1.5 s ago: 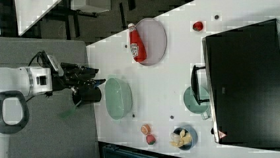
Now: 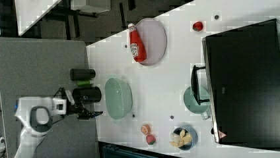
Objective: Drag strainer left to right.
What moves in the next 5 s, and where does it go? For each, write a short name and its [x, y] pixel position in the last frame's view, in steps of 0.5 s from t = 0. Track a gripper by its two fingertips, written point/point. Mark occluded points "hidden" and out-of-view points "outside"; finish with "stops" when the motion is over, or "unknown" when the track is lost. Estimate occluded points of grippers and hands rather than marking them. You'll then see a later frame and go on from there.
green oval strainer: [118, 98] [118, 98] [119, 98] [120, 98] [122, 97] [125, 97] [131, 98] [139, 97] [146, 96] [154, 95] [162, 96]
robot gripper: [101, 111]/[103, 113] [107, 98]/[109, 108] [112, 89]/[115, 104] [119, 89]/[122, 105] [124, 88]/[127, 105] [128, 85]/[129, 103] [135, 86]/[136, 105] [144, 84]/[144, 104] [153, 82]/[154, 102] [162, 79]/[163, 101] [172, 80]/[172, 102]

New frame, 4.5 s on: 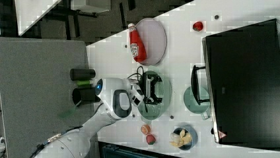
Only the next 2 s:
green oval strainer: [154, 95] [161, 96] [167, 96] stops
robot gripper: [162, 79]/[162, 101] [171, 80]/[172, 102] [171, 83]/[172, 104] [140, 92]/[145, 112] [123, 96]/[130, 116]

